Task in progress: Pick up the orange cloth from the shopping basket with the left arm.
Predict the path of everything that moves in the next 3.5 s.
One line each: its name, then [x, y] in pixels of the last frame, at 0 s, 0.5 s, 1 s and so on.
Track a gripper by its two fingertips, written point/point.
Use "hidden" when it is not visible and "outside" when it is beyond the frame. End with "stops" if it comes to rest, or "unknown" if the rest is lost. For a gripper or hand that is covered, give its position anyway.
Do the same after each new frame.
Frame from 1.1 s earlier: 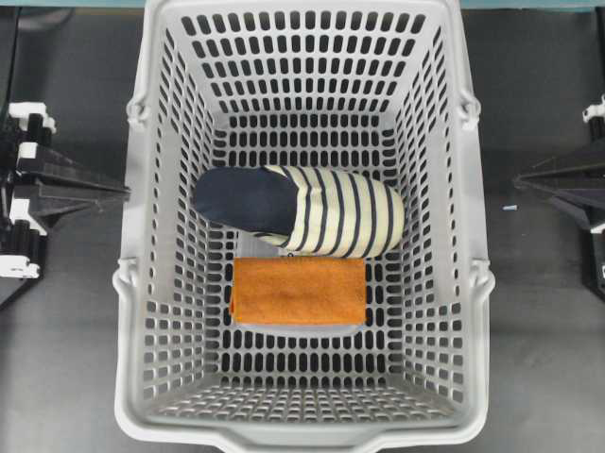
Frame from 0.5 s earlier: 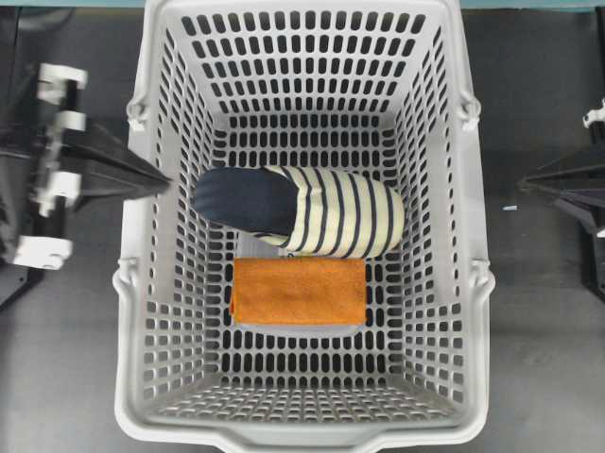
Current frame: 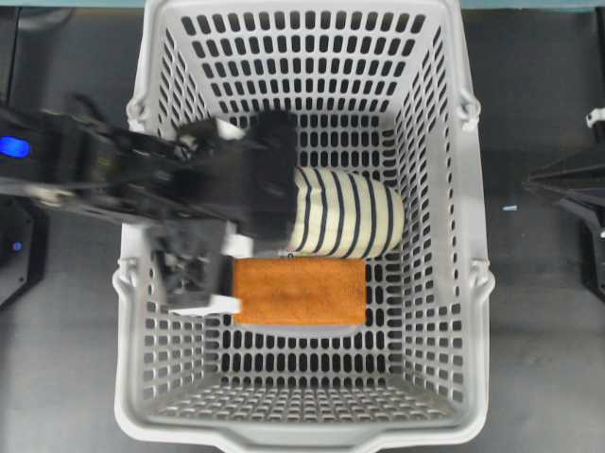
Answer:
orange cloth: [299, 291] [299, 291] [299, 291] [299, 292] [299, 289] [302, 283] [297, 261] [292, 248]
left gripper: [269, 193]/[255, 250] [288, 240]/[281, 306] [290, 251]/[284, 313] [291, 261]/[285, 319] [287, 277]/[285, 292] [286, 267]/[285, 278] [281, 234]/[279, 245] [280, 221]/[278, 232]
right gripper: [527, 176]/[527, 182] [539, 176]/[539, 181] [541, 177]/[541, 183] [543, 178]/[543, 184] [543, 179]/[543, 185] [543, 179]/[543, 185] [544, 178]/[544, 183] [549, 177]/[549, 183]

